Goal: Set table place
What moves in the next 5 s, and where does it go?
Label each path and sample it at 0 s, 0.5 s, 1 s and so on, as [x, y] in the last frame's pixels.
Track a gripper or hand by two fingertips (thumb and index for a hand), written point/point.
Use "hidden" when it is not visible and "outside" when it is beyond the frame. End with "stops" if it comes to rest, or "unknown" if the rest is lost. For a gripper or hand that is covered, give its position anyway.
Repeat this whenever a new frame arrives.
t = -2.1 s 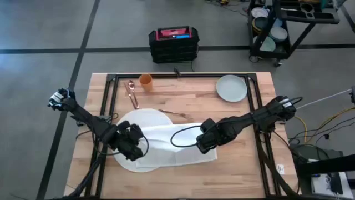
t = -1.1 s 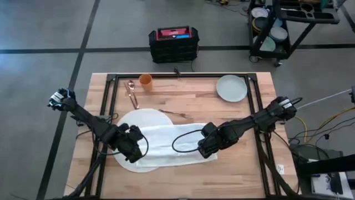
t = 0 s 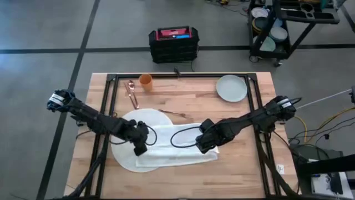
left gripper: [135, 154]/[144, 148] [135, 157]/[144, 152] [138, 159]/[146, 154] [138, 160]/[146, 155] [135, 164]/[144, 159] [133, 168]/[142, 163] [133, 165]/[142, 160] [137, 152]/[146, 147] [134, 149]/[143, 144] stops
right gripper: [201, 145]/[206, 152] [201, 145]/[206, 152] [201, 145]/[206, 152] [201, 145]/[206, 152] [201, 145]/[206, 152] [201, 145]/[206, 152] [201, 142]/[206, 149] [200, 135]/[205, 142] [206, 127]/[211, 133] [204, 126]/[209, 132] [204, 123]/[208, 130]

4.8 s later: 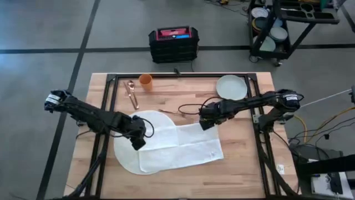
white cloth napkin: [179, 147] [180, 147] [180, 147] [181, 147] [181, 147] [181, 147] [181, 147] [185, 145] [187, 148] [189, 151] [189, 150]
round white placemat: [146, 142] [146, 142] [147, 142] [147, 142] [147, 142] [147, 142] [148, 141] [151, 140] [153, 141] stops
left gripper: [134, 149]/[143, 144] [135, 149]/[144, 144] [136, 149]/[145, 144] [137, 150]/[145, 145] [137, 150]/[145, 145] [137, 151]/[145, 146] [136, 151]/[145, 146] [133, 151]/[141, 146] [131, 152]/[139, 148] stops
right gripper: [202, 123]/[207, 129] [205, 124]/[209, 130] [208, 124]/[211, 131] [209, 124]/[211, 132] [201, 127]/[203, 135] [200, 125]/[202, 133] [202, 123]/[203, 129] [209, 125]/[210, 127] [212, 131]/[213, 133] [215, 137]/[216, 139] [218, 134]/[219, 138]

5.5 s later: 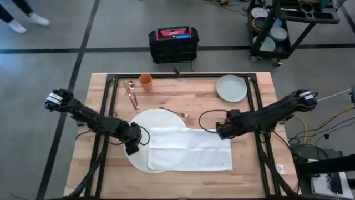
white cloth napkin: [190, 149] [190, 149] [190, 149] [192, 149] [194, 148] [192, 148] [189, 148] [186, 148] [180, 147] [176, 147] [175, 147]
right gripper: [220, 132]/[222, 137] [218, 133]/[220, 138] [219, 134]/[221, 138] [220, 134]/[221, 137] [221, 134]/[222, 137] [215, 133]/[216, 135] [208, 131]/[209, 133] [200, 129]/[201, 132] [184, 129]/[185, 131] [173, 129]/[173, 131] [170, 128]/[170, 131]
hand on the left: outside outside [32, 26]/[32, 31] [90, 36]/[89, 41] [155, 47]/[153, 52] outside outside outside outside outside outside

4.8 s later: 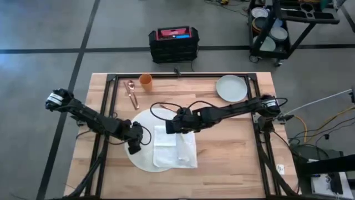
left gripper: [130, 153]/[139, 149] [131, 153]/[140, 149] [131, 153]/[140, 149] [131, 153]/[140, 149] [132, 153]/[141, 149] [132, 153]/[141, 149] [132, 153]/[141, 149] [133, 153]/[141, 149] [133, 153]/[141, 149] [140, 157]/[149, 156] [148, 161]/[157, 162]
right gripper: [171, 129]/[171, 131] [169, 129]/[169, 131] [167, 131]/[167, 133] [164, 131]/[164, 133] [162, 130]/[163, 133] [162, 129]/[163, 134] [162, 131]/[165, 139] [166, 142]/[170, 149] [170, 154]/[175, 161] [187, 152]/[191, 160] [203, 150]/[207, 159]

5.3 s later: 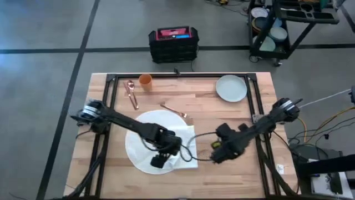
left gripper: [153, 163]/[161, 166] [163, 162]/[171, 166] [165, 161]/[172, 165] [166, 162]/[170, 164] [165, 162]/[167, 163] [163, 161]/[165, 162] [159, 162]/[163, 164] [153, 165]/[161, 170] [149, 164]/[156, 167] [149, 152]/[156, 151] [149, 139]/[156, 134]
right gripper: [213, 149]/[217, 159] [229, 151]/[232, 160] [229, 154]/[232, 164] [229, 154]/[232, 164] [229, 154]/[232, 164] [229, 154]/[232, 164] [229, 154]/[233, 164] [229, 154]/[233, 163] [225, 152]/[229, 161] [216, 146]/[219, 156] [207, 141]/[209, 150]

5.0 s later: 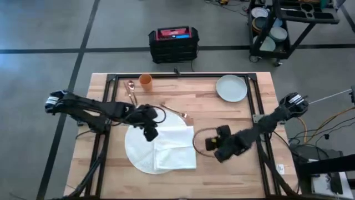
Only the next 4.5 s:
left gripper: [149, 139]/[156, 134] [146, 135]/[154, 129] [145, 132]/[153, 127] [149, 133]/[156, 127] [152, 133]/[159, 128] [143, 138]/[151, 132] [139, 138]/[148, 132] [139, 140]/[148, 137] [145, 140]/[150, 137] [149, 139]/[154, 137]
right gripper: [207, 141]/[209, 150] [195, 128]/[197, 137] [188, 120]/[189, 129] stops

